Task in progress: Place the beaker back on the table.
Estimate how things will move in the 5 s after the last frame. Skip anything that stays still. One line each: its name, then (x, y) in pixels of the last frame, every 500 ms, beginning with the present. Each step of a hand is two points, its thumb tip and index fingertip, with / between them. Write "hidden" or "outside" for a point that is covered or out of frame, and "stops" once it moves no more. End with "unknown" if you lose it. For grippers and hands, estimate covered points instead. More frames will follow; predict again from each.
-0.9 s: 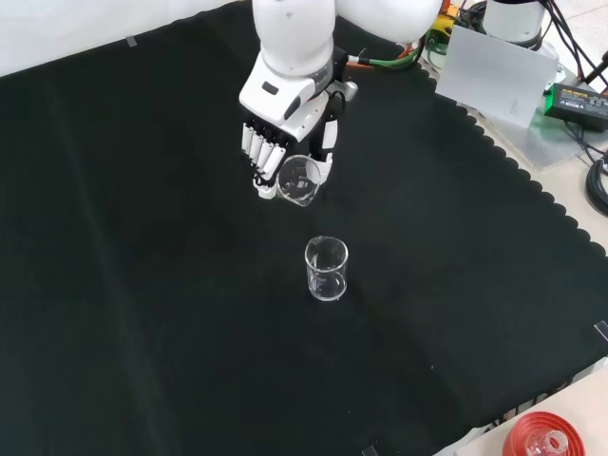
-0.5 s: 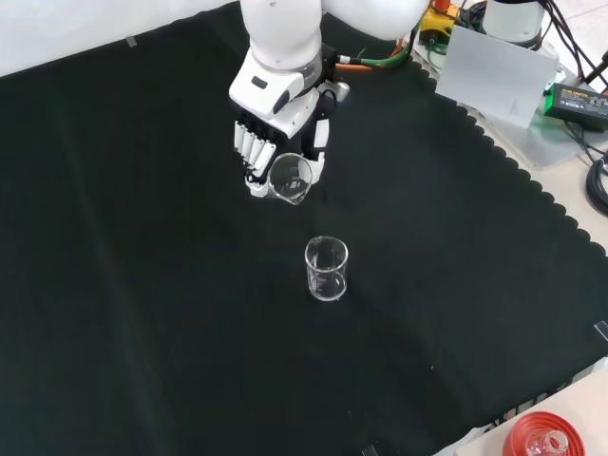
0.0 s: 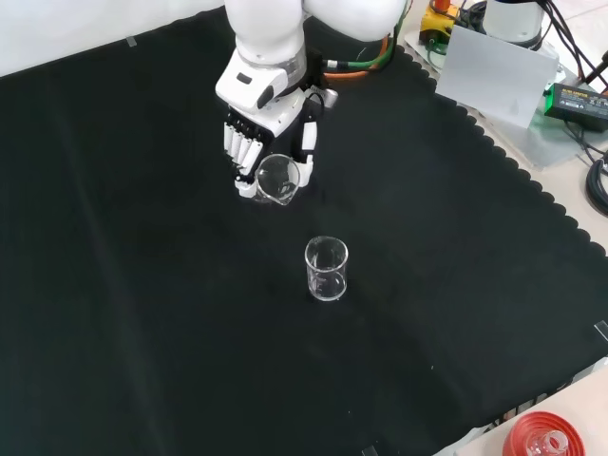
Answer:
clear glass beaker: (276, 180) (271, 188) (267, 196) (265, 210) (268, 219) (273, 226) (276, 233) (276, 238) (274, 243) (271, 245) (269, 242)
white five-fingered robot hand: (302, 182)/(249, 193) (297, 189)/(245, 201) (294, 194)/(243, 209) (293, 205)/(243, 220) (295, 214)/(246, 228) (299, 221)/(251, 235) (302, 228)/(253, 243) (302, 234)/(254, 248) (300, 238)/(251, 253) (296, 241)/(249, 254) (294, 236)/(247, 250)

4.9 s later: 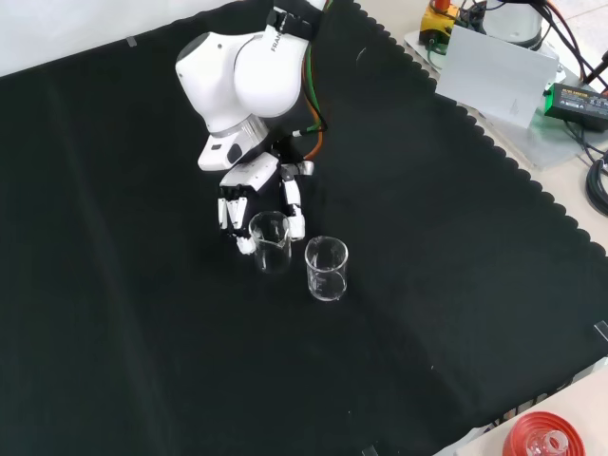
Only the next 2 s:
white five-fingered robot hand: (296, 237)/(249, 251) (286, 235)/(238, 247) (289, 232)/(235, 245) (292, 226)/(233, 239) (295, 214)/(234, 226)

